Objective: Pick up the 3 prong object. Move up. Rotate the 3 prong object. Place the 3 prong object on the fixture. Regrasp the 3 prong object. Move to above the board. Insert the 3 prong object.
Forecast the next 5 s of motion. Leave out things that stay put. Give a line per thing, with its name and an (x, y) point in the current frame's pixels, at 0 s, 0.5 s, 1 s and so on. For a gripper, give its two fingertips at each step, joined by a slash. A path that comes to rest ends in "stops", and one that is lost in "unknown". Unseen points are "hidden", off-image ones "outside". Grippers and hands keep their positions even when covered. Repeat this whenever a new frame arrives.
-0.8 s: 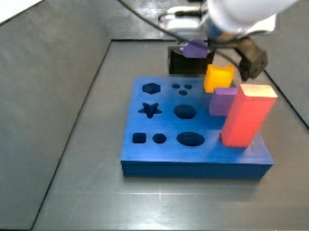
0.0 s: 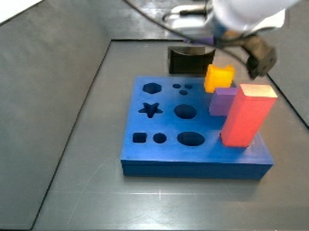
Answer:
purple three-prong object: (200, 38) (212, 13) hidden hidden hidden (148, 3) (148, 5) (150, 7) (159, 8) (166, 14) (173, 20)
gripper: (208, 43)/(194, 43) (220, 16)/(204, 17) outside outside outside outside outside outside outside outside outside

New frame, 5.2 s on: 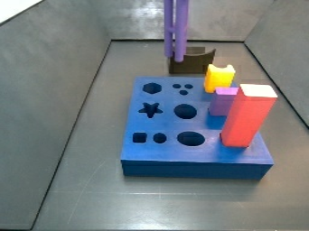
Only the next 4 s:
purple three-prong object: (176, 22) (177, 32) (185, 36) (181, 47) (182, 48) (182, 48) (185, 49) (185, 56) (182, 66)
gripper: outside (181, 16)/(169, 12) (190, 25)/(180, 20) (186, 43)/(177, 37) (188, 43)/(177, 37) (188, 44)/(177, 38) (192, 46)/(179, 40) (191, 46)/(178, 40) (188, 63)/(176, 56)

